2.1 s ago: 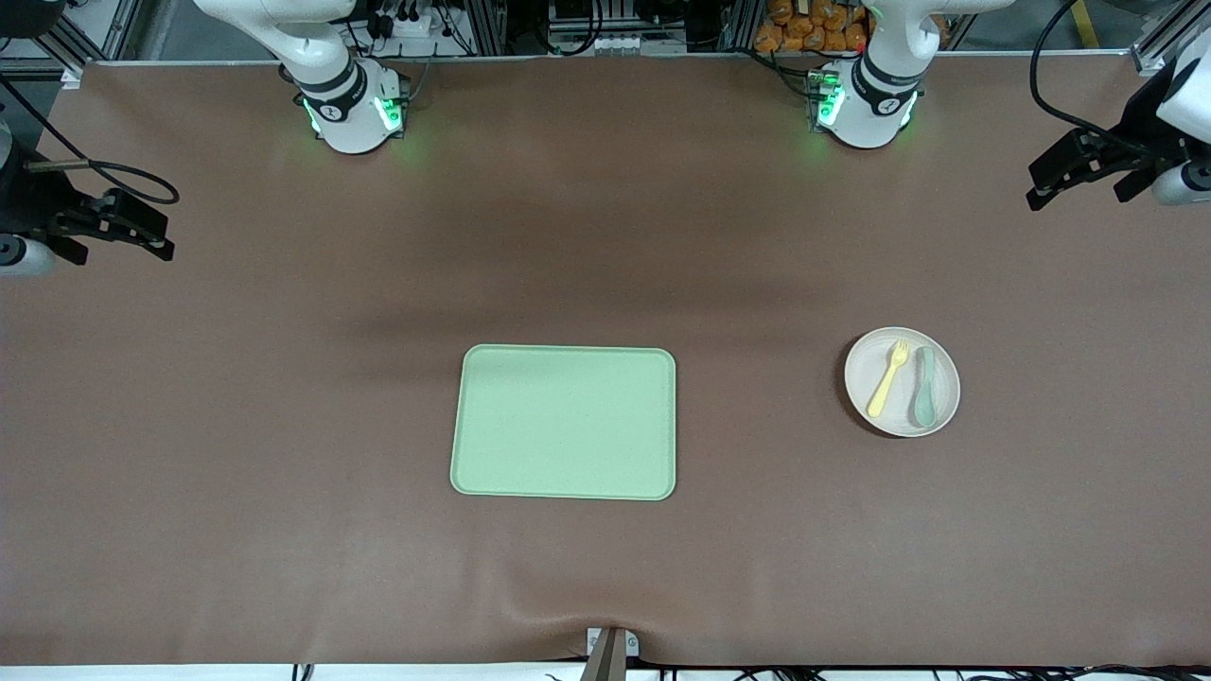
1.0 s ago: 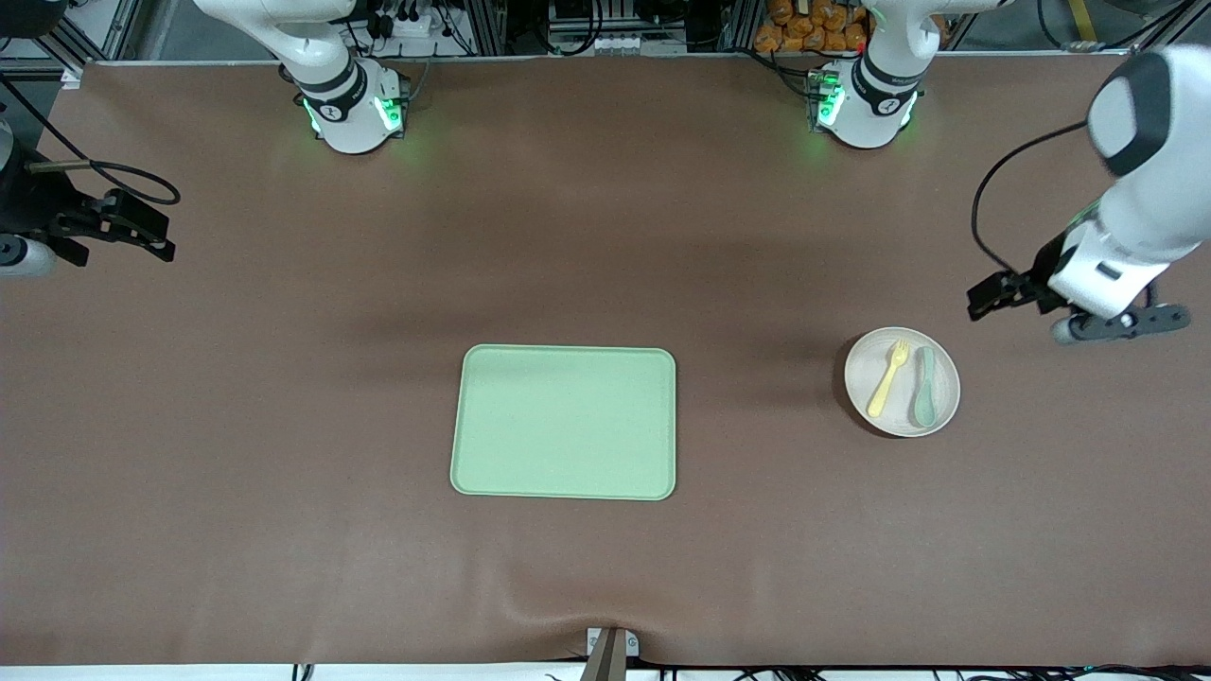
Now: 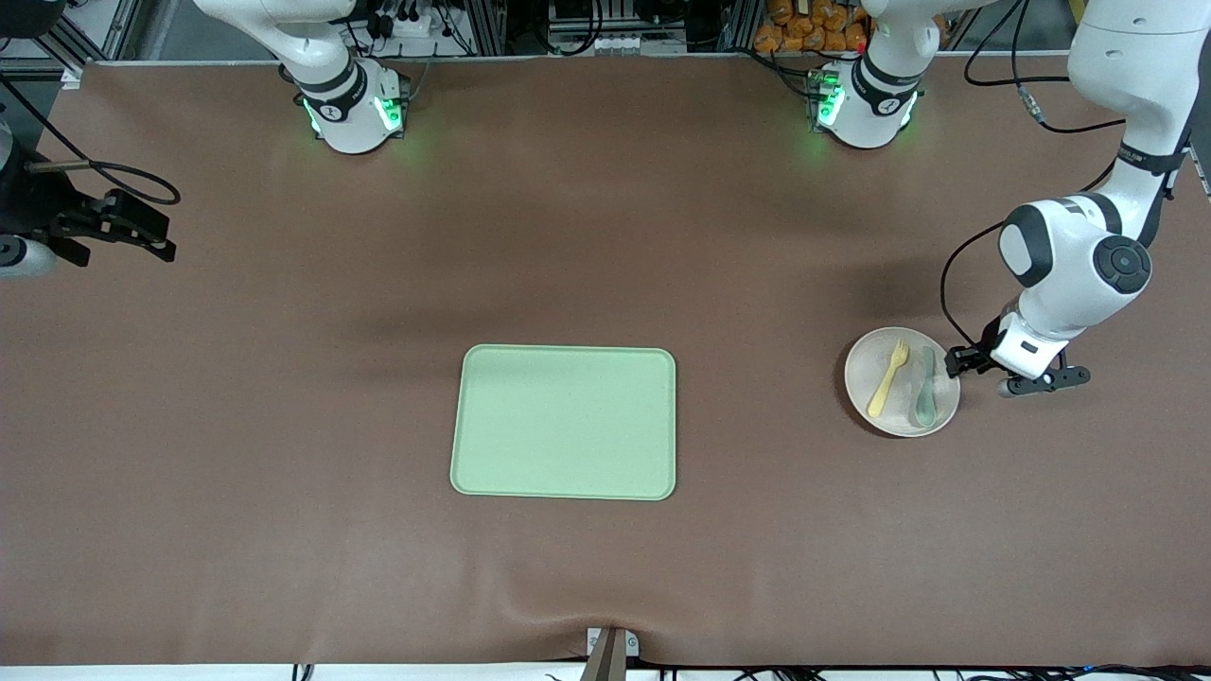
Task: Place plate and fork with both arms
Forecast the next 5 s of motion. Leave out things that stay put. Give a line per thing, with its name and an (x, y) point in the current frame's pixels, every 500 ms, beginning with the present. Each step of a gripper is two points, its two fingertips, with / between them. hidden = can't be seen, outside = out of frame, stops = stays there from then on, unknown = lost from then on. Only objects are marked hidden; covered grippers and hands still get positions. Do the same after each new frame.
round beige plate: (901, 382) (900, 385) (876, 393) (821, 410) (737, 415) (637, 410) (616, 402) (609, 421) stops
yellow fork: (887, 378) (887, 382) (865, 391) (810, 408) (727, 413) (630, 406) (609, 398) (601, 415) (596, 422) stops
pale green spoon: (923, 388) (923, 390) (901, 400) (849, 419) (764, 424) (663, 417) (640, 412) (633, 426) stops
robot's left gripper: (952, 375)/(979, 370) (947, 377)/(962, 374) (943, 383)/(945, 383) (885, 410)/(887, 410) (783, 421)/(786, 421) (691, 407)/(694, 407) (665, 396)/(668, 396) (663, 417)/(665, 417) (655, 416)/(657, 416) (650, 429)/(675, 423) (724, 427)/(779, 410)
robot's right gripper: (92, 259)/(171, 254) (92, 259)/(171, 254) (92, 259)/(170, 254) (91, 259)/(170, 254) (91, 259)/(170, 255) (91, 259)/(170, 255) (91, 259)/(170, 255) (95, 259)/(173, 255) (99, 262)/(177, 255) (122, 279)/(196, 271) (170, 289)/(242, 282)

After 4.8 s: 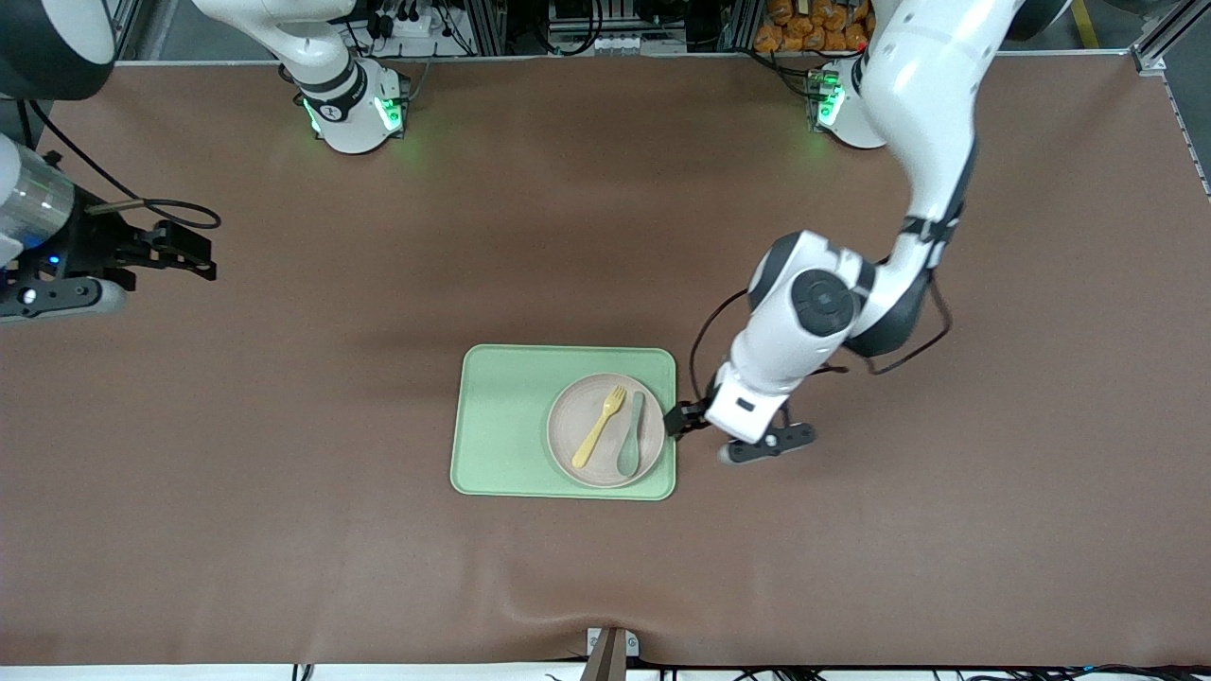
robot's left gripper: (677, 435)/(727, 422) (837, 407)/(893, 382) (1000, 336)/(1067, 317) (1087, 299)/(1160, 286) (1087, 284)/(1159, 270) (1092, 272)/(1165, 258) (1068, 238)/(1142, 226) (1073, 243)/(1147, 231) (1073, 257)/(1146, 244) stops
robot's right gripper: (139, 283)/(213, 273) (236, 323)/(301, 323) (385, 361)/(443, 378) (500, 382)/(551, 407) (551, 386)/(597, 412) (575, 387)/(616, 409) (582, 393)/(615, 412) (589, 400)/(617, 415) (592, 401)/(615, 413) stops

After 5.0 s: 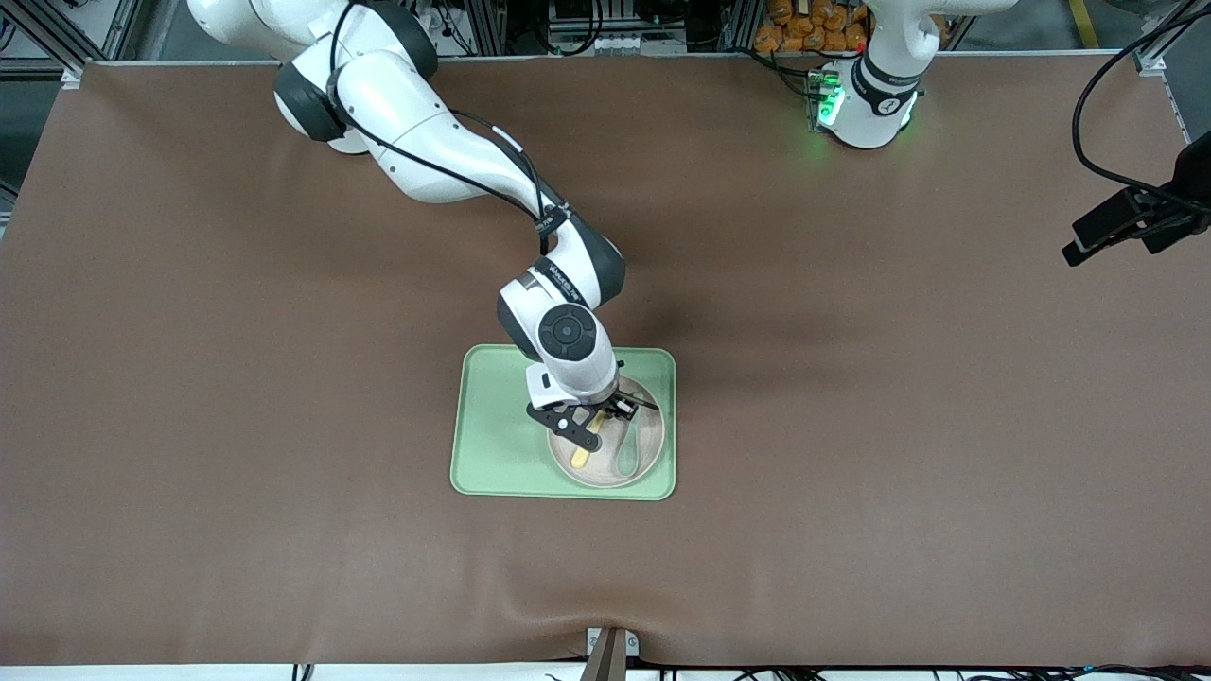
yellow fork: (598, 428) (573, 435) (548, 443) (519, 450) (507, 435) (518, 418) stops
robot's left gripper: (1071, 259)/(1144, 247) (1071, 259)/(1144, 246) (1071, 259)/(1144, 246) (1071, 259)/(1143, 246) (1070, 259)/(1143, 246) (1067, 256)/(1142, 245) (1062, 255)/(1136, 245) (1053, 253)/(1128, 244) (1052, 251)/(1127, 242) (1044, 249)/(1119, 241) (1025, 249)/(1103, 242)
robot's right gripper: (598, 405)/(610, 411) (583, 415)/(595, 423) (546, 419)/(560, 426) (515, 424)/(529, 429) (505, 408)/(519, 411) (515, 395)/(528, 397) (501, 396)/(526, 401) (470, 400)/(519, 411) (441, 403)/(494, 418) (384, 414)/(441, 434) (390, 434)/(445, 454)

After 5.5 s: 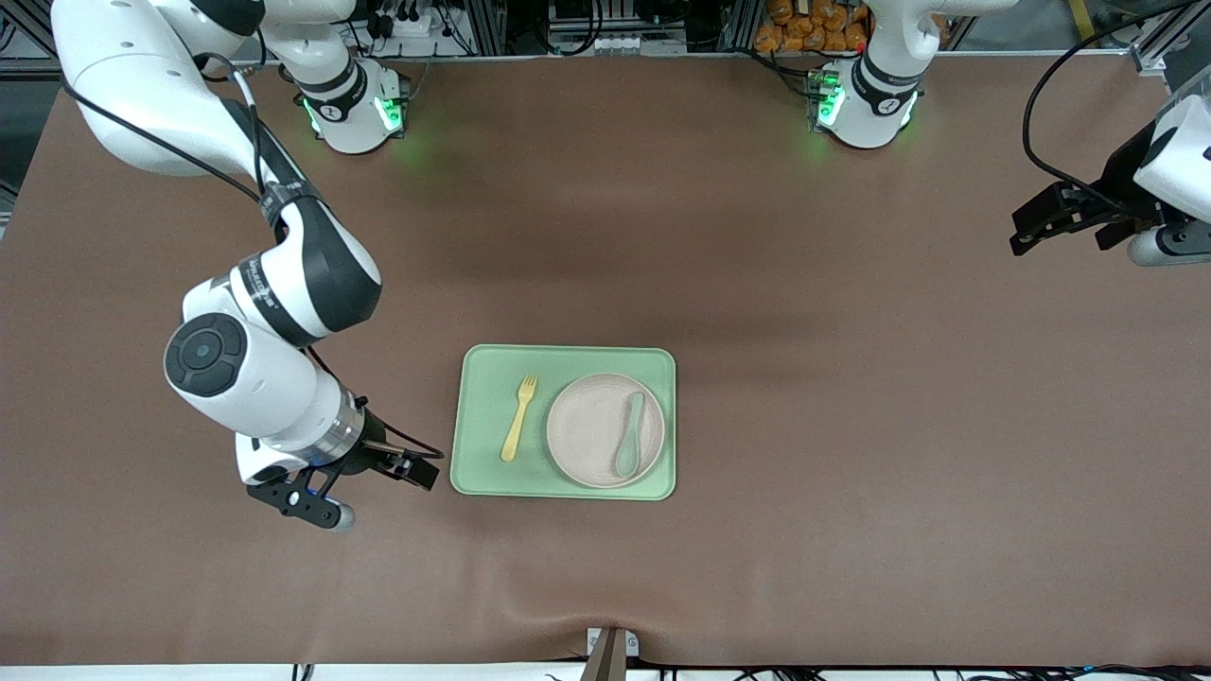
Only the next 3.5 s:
robot's left gripper: (1018, 249)/(1096, 243) (1019, 248)/(1097, 242) (1021, 246)/(1099, 240) (1027, 245)/(1107, 239) (1031, 246)/(1110, 239) (1031, 245)/(1111, 239) (1033, 239)/(1113, 233) (1037, 211)/(1118, 204)
robot's right gripper: (376, 462)/(429, 482) (350, 490)/(405, 505) (315, 511)/(368, 518) (267, 504)/(322, 505) (212, 478)/(267, 473) (186, 422)/(244, 416) (131, 327)/(193, 320) (113, 261)/(180, 259)

